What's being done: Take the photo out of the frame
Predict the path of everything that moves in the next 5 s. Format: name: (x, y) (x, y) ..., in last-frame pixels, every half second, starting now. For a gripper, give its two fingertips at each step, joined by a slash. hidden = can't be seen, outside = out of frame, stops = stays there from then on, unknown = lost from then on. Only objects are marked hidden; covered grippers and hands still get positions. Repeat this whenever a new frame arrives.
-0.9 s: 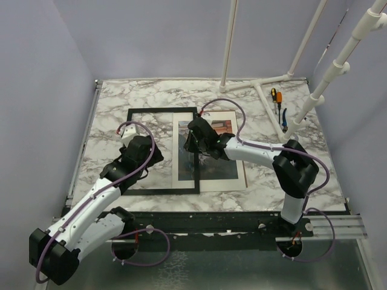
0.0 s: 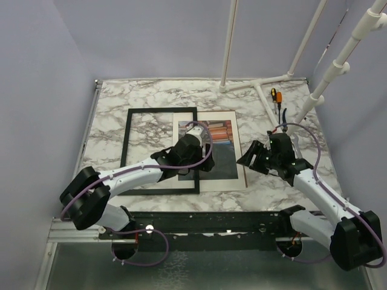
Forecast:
robot's left gripper: (200, 161)/(214, 163) (205, 159)/(219, 164) (205, 159)/(218, 163) (207, 159)/(220, 164) (213, 167)/(225, 176) (215, 178)/(225, 192) (220, 181)/(225, 191) (224, 175)/(232, 189) (227, 176)/(234, 188) (228, 177)/(232, 182) (227, 176)/(230, 180)
robot's right gripper: (238, 162)/(249, 167) (237, 184)/(247, 191) (235, 183)/(243, 189) (235, 181)/(242, 186) (234, 174)/(240, 179) (233, 174)/(238, 178) (232, 174)/(236, 178) (232, 174)/(236, 178) (232, 175)/(236, 179) (232, 175)/(236, 179) (233, 171)/(238, 177)

